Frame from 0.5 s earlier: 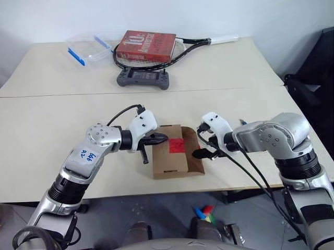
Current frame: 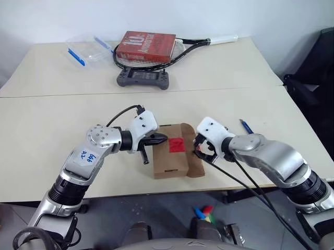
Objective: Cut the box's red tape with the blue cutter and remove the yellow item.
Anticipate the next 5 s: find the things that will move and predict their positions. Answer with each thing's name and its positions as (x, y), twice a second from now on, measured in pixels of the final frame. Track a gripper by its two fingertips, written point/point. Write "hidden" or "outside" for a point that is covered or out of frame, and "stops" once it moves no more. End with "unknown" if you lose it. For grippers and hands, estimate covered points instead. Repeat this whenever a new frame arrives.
cardboard box with red tape: (177, 152) (178, 152) (178, 152) (178, 152) (189, 148) (224, 131) (218, 131) (211, 133) (209, 133) (212, 131) (219, 134)
left gripper: (168, 139)/(167, 136) (168, 139)/(167, 137) (168, 140)/(167, 138) (169, 140)/(168, 138) (176, 141)/(174, 138) (198, 135)/(196, 134) (188, 136)/(186, 135) (181, 137)/(178, 136) (197, 130)/(194, 127) (204, 136)/(201, 134) (192, 142)/(189, 140)
right gripper: (194, 151)/(198, 151) (192, 155)/(195, 154) (190, 160)/(193, 158) (188, 162)/(191, 160) (198, 156)/(201, 155) (234, 133)/(237, 131) (226, 130)/(230, 128) (218, 132)/(221, 129) (215, 130)/(218, 128) (221, 126)/(224, 124) (241, 134)/(244, 132)

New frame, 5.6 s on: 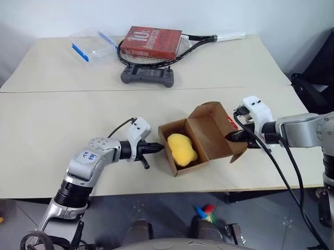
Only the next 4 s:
cardboard box with red tape: (202, 139) (206, 134) (208, 134) (209, 134) (208, 134) (209, 133) (207, 128) (202, 128) (202, 128)
yellow plush toy: (182, 149) (183, 148) (182, 148) (183, 148) (181, 148) (185, 143) (181, 118) (118, 112) (57, 137)
left gripper: (164, 147)/(162, 145) (154, 140)/(145, 129) (148, 138)/(140, 121) (157, 138)/(153, 116) (185, 148)/(184, 129) (185, 144)/(187, 135) (181, 116)/(179, 109) (115, 113)/(116, 109) (59, 136)/(54, 134)
right gripper: (225, 137)/(228, 135) (220, 133)/(240, 124) (238, 139)/(251, 120) (246, 154)/(253, 123) (244, 166)/(253, 132) (238, 170)/(250, 136) (234, 167)/(246, 134) (214, 157)/(223, 125) (189, 157)/(196, 123)

